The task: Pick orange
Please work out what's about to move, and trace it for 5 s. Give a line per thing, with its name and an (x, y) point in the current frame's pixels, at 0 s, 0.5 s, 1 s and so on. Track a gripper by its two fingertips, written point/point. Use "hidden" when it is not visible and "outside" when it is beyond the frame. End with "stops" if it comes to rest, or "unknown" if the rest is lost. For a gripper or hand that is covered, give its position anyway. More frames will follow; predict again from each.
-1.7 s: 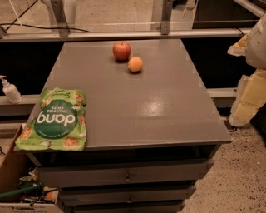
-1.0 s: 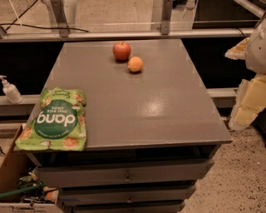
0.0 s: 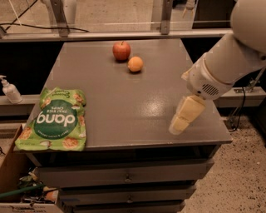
robot gripper: (173, 131)/(182, 77) (146, 116)/(164, 72) (130, 103)/(151, 66) (123, 95)/(145, 61) (124, 93)/(147, 59) (129, 86)/(153, 56) (129, 82)/(154, 57) (126, 82)/(151, 58) (121, 82)/(145, 59) (122, 80)/(145, 59) (123, 77)/(142, 59)

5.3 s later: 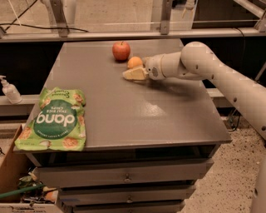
robot gripper: (124, 75)/(139, 59) (128, 71)/(136, 60) (129, 69)/(135, 61) (129, 69)/(135, 61) (129, 69)/(135, 61) (123, 76)/(140, 59) (118, 82)/(142, 58) (121, 74)/(144, 49) (121, 70)/(143, 47) (121, 68)/(139, 49) (122, 65)/(133, 52)

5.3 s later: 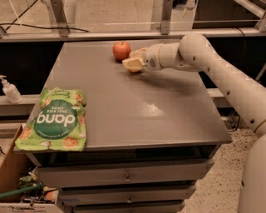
orange: (135, 65) (133, 65) (132, 65) (131, 65) (130, 66) (130, 66) (130, 65) (130, 65) (129, 65) (130, 60) (136, 53)
robot gripper: (123, 62)/(130, 55) (122, 62)/(128, 55) (121, 62)/(127, 55) (119, 66)/(131, 52) (118, 75)/(141, 49) (119, 75)/(140, 51) (121, 71)/(134, 55) (122, 68)/(129, 58) (121, 68)/(128, 58) (122, 63)/(128, 53) (127, 56)/(134, 46)

